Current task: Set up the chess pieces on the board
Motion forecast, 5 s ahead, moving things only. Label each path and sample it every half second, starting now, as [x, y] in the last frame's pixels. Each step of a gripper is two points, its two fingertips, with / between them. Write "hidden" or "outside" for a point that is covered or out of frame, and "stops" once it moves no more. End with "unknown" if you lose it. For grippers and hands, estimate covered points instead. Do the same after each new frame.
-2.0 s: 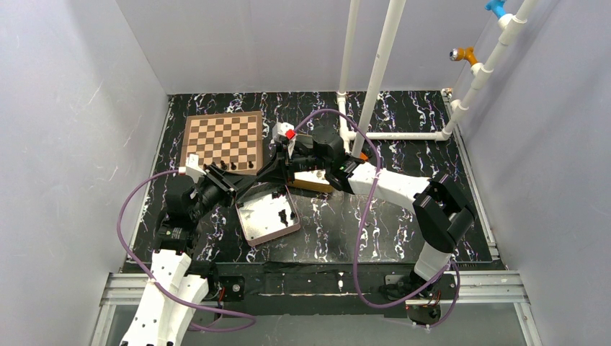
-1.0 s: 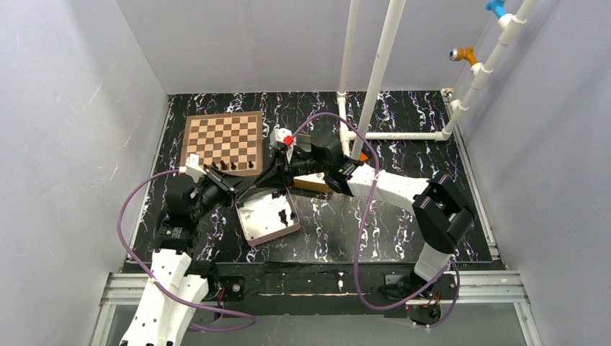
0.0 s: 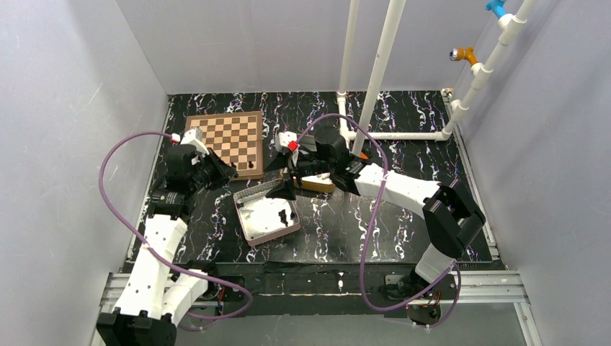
black chess piece: [238, 174] [216, 165] [196, 153] [193, 153] [191, 155] [191, 158] stops
robot's left gripper: [235, 170]/[235, 170] [210, 156]/[210, 156] [184, 152]/[184, 152] [182, 152]/[182, 152] [186, 157]/[186, 157] stops
robot's right gripper: [265, 195]/[264, 170] [269, 197]/[268, 171] [271, 195]/[270, 168] [273, 192]/[273, 165] stops

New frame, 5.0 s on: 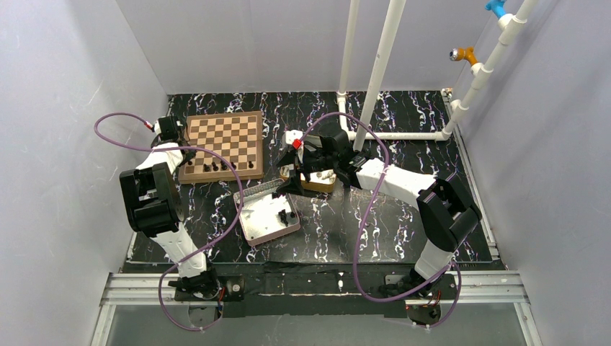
black chess piece: [276, 196] [276, 196] [276, 196] [276, 196] [276, 196] [276, 196] [276, 196] hidden hidden hidden [266, 178]
robot's left gripper: [185, 159]/[187, 158] [186, 161]/[188, 159] [186, 159]/[187, 159] [187, 159]/[188, 159] [184, 162]/[191, 158] [167, 158]/[191, 143] [208, 192]/[230, 178] [194, 210]/[219, 195] [191, 209]/[217, 194] [204, 207]/[229, 193] [227, 197]/[245, 186]
robot's right gripper: [276, 189]/[277, 164] [276, 190]/[277, 165] [276, 190]/[277, 165] [276, 190]/[277, 165] [276, 190]/[277, 165] [283, 197]/[277, 173] [276, 206]/[271, 192] [271, 199]/[269, 189] [273, 198]/[272, 190] [272, 200]/[271, 196] [263, 182]/[265, 179]

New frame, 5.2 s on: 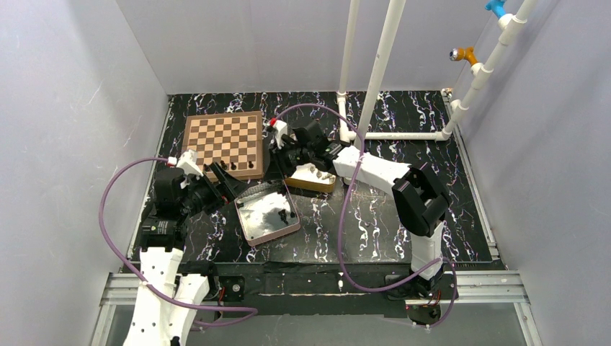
black chess piece: [266, 178] [264, 175] [264, 172] [263, 174] [260, 184] [256, 203] [257, 209] [265, 211] [273, 211] [277, 210] [278, 207]
robot's left gripper: [233, 195]/[249, 185] [253, 195]/[270, 187] [257, 185]/[267, 181] [262, 181]/[267, 180] [265, 179]/[266, 179] [259, 195]/[260, 195] [258, 216]/[259, 216] [264, 220]/[264, 220] [272, 219]/[272, 219] [276, 218]/[277, 217] [276, 218]/[278, 216]
robot's right gripper: [264, 178]/[266, 175] [262, 175]/[265, 175] [262, 173]/[264, 173] [262, 172]/[264, 172] [262, 170]/[264, 171] [256, 174]/[265, 175] [261, 193]/[265, 181] [278, 216]/[270, 191] [285, 223]/[268, 201] [279, 221]/[270, 210] [277, 216]/[272, 211]

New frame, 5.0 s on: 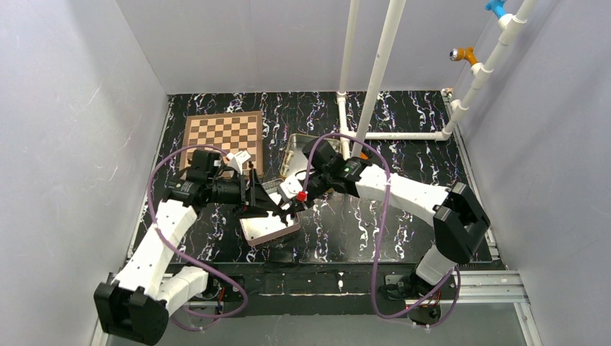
black chess piece: [279, 208] [273, 194] [271, 188] [267, 186] [252, 181] [226, 165] [212, 161] [203, 164] [196, 166] stops
robot's left gripper: [270, 214]/[279, 209] [268, 195]/[275, 190] [272, 185]/[273, 183] [270, 185]/[270, 185] [244, 174]/[244, 174] [223, 155]/[223, 155] [194, 157]/[194, 157] [190, 158]/[190, 158] [192, 159]/[192, 159] [194, 161]/[194, 161] [195, 163]/[195, 163]
robot's right gripper: [279, 216]/[276, 210] [273, 200]/[273, 194] [270, 194]/[271, 188] [270, 200]/[271, 182] [274, 206]/[277, 179] [276, 203]/[279, 176] [279, 199]/[282, 172] stops

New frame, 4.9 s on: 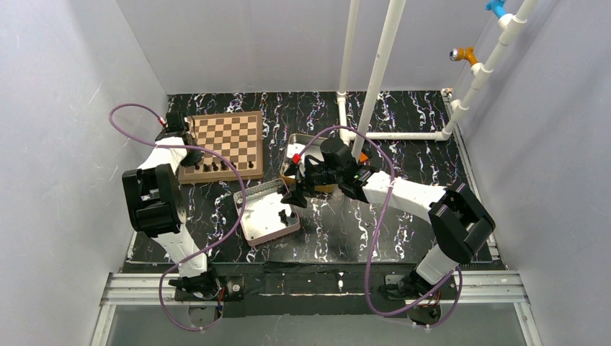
robot's left gripper: [195, 163]/[195, 163] [195, 165]/[196, 164] [192, 167]/[198, 165] [170, 165]/[196, 151] [208, 184]/[233, 173] [254, 208]/[268, 203] [272, 214]/[278, 210] [279, 216]/[283, 213] [280, 219]/[283, 217] [280, 218]/[283, 216] [275, 216]/[278, 214]
robot's right gripper: [280, 200]/[285, 174] [281, 199]/[285, 174] [281, 200]/[285, 174] [286, 209]/[283, 182] [288, 213]/[283, 186] [296, 214]/[292, 188] stops

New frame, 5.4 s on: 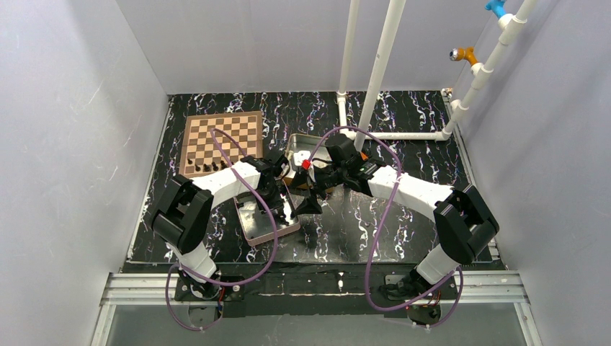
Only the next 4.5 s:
black chess piece: [282, 214] [282, 214] [279, 209] [275, 198] [273, 193] [273, 193] [271, 193] stops
robot's left gripper: [274, 217]/[278, 216] [276, 220]/[278, 219] [273, 216]/[275, 215] [271, 195]/[272, 194] [269, 188]/[270, 187] [268, 186]/[269, 185] [268, 186]/[269, 185] [264, 185]/[265, 185] stops
robot's right gripper: [294, 212]/[290, 187] [293, 212]/[290, 186] [293, 211]/[290, 185] [291, 213]/[287, 187] [279, 208]/[281, 185] [272, 206]/[278, 191] [275, 196]/[275, 195] [274, 208]/[278, 198] [264, 198]/[270, 188] [266, 193]/[268, 191]

